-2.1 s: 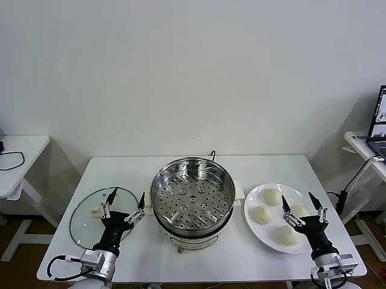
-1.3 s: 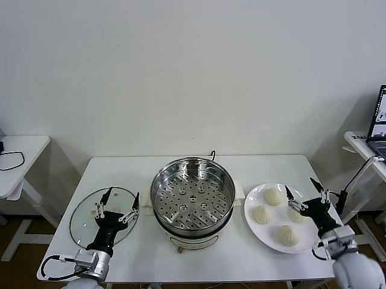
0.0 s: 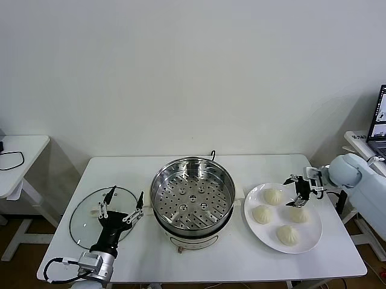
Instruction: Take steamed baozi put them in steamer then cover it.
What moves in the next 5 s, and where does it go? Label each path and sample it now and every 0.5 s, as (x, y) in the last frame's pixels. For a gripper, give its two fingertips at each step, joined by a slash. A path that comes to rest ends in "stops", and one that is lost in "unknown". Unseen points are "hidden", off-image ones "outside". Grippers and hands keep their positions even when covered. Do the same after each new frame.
white baozi: (273, 196) (273, 196) (273, 196) (275, 190) (268, 173) (240, 158) (200, 162) (195, 170) (190, 178) stops
robot's left gripper: (114, 187)/(142, 192) (117, 188)/(145, 194) (118, 189)/(145, 194) (118, 188)/(145, 194) (116, 189)/(144, 195) (112, 188)/(140, 195) (102, 190)/(129, 196) (95, 193)/(123, 198) (94, 193)/(121, 198) (95, 193)/(123, 198) (98, 193)/(126, 198)
robot's right gripper: (285, 186)/(287, 207) (278, 187)/(280, 207) (276, 189)/(279, 205) (278, 184)/(282, 200) (265, 159)/(278, 175) (222, 150)/(244, 160) (189, 162)/(212, 166) (183, 175)/(204, 178) (182, 173)/(205, 178) (221, 155)/(242, 169) (266, 176)/(277, 198)

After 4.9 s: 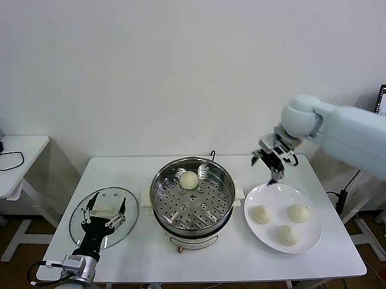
white baozi: (262, 214) (262, 214) (262, 214) (262, 214) (262, 214) (260, 205) (256, 190) (236, 187) (207, 192) (178, 198) (173, 199)
robot's left gripper: (97, 193)/(125, 198) (99, 193)/(127, 199) (103, 195)/(130, 200) (101, 195)/(129, 200) (101, 195)/(128, 200) (100, 194)/(128, 199) (96, 192)/(124, 198) (94, 190)/(122, 195) (88, 191)/(117, 196) (84, 193)/(113, 197) (85, 192)/(113, 196)
robot's right gripper: (262, 171)/(275, 192) (272, 194)/(279, 215) (268, 202)/(273, 223) (266, 204)/(271, 225) (265, 205)/(269, 224) (268, 201)/(272, 219) (265, 177)/(269, 197) (228, 167)/(232, 189) (190, 178)/(194, 199) (178, 185)/(182, 205) (188, 176)/(192, 199)

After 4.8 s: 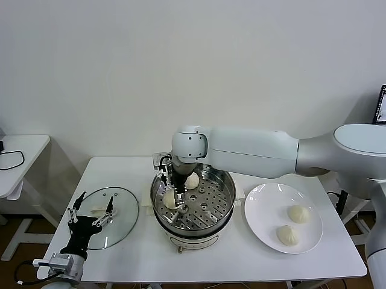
white baozi: (288, 235) (288, 235) (288, 235) (288, 235) (288, 235) (288, 235) (287, 224) (272, 191) (240, 170) (212, 185) (194, 205)
robot's left gripper: (83, 193)/(112, 197) (86, 191)/(115, 196) (89, 191)/(117, 196) (89, 191)/(118, 196) (91, 192)/(119, 197) (91, 192)/(119, 197) (91, 191)/(120, 196) (94, 191)/(122, 197) (92, 192)/(120, 197) (89, 194)/(117, 199) (87, 195)/(115, 200)
robot's right gripper: (178, 182)/(182, 205) (227, 169)/(231, 192) (285, 193)/(293, 217) (295, 215)/(305, 238) (288, 223)/(297, 246) (287, 227)/(295, 246) (288, 220)/(295, 239) (269, 175)/(279, 193) (232, 163)/(250, 174) (199, 179)/(220, 182) (185, 206)/(206, 206)

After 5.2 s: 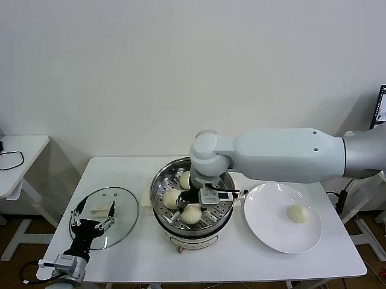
white baozi: (299, 213) (299, 213) (299, 213) (299, 213) (299, 213) (299, 213) (298, 213) (298, 211) (292, 194) (253, 175) (229, 176)
robot's left gripper: (86, 197)/(114, 202) (85, 197)/(113, 202) (90, 196)/(117, 201) (95, 195)/(122, 201) (96, 195)/(123, 200) (95, 195)/(122, 201) (96, 195)/(123, 201) (97, 195)/(124, 201) (101, 193)/(127, 199) (98, 191)/(125, 197) (90, 191)/(117, 197)
robot's right gripper: (185, 213)/(205, 212) (183, 213)/(209, 213) (222, 180)/(246, 193) (284, 184)/(300, 205) (306, 198)/(317, 220) (302, 201)/(310, 222) (298, 204)/(306, 224) (298, 205)/(304, 222) (293, 187)/(298, 204) (256, 162)/(262, 181) (223, 170)/(230, 189)

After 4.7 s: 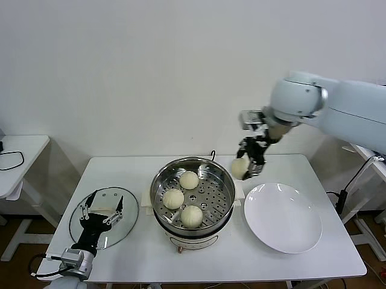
white baozi: (241, 169) (223, 180) (211, 187) (210, 190) stops
robot's left gripper: (96, 191)/(122, 197) (88, 192)/(115, 197) (88, 192)/(114, 197) (86, 194)/(113, 198) (87, 194)/(113, 199) (87, 192)/(114, 197) (87, 185)/(115, 191) (91, 180)/(118, 185) (90, 181)/(118, 186) (89, 190)/(113, 200) (95, 201)/(106, 215)
robot's right gripper: (242, 160)/(248, 180) (219, 175)/(225, 193) (214, 179)/(220, 196) (212, 182)/(217, 198) (211, 180)/(218, 200) (217, 166)/(222, 188) (229, 144)/(225, 167) (261, 122)/(241, 138) (289, 161)/(263, 166) (293, 187)/(266, 188) (291, 195)/(265, 195)

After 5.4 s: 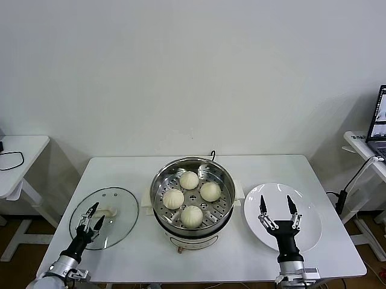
glass lid with white handle: (104, 218) (104, 218) (104, 217) (103, 216) (96, 207) (93, 191) (121, 182) (156, 185) (186, 188) (193, 189) (194, 191)
robot's left gripper: (98, 204)/(105, 217) (99, 196)/(104, 209) (104, 192)/(108, 202) (108, 199)/(109, 201) (98, 190)/(99, 192) (89, 172)/(91, 175) (119, 155)/(120, 158) (156, 158)/(157, 161) (187, 161)/(187, 164) (198, 163)/(198, 166) (199, 166)/(199, 168)

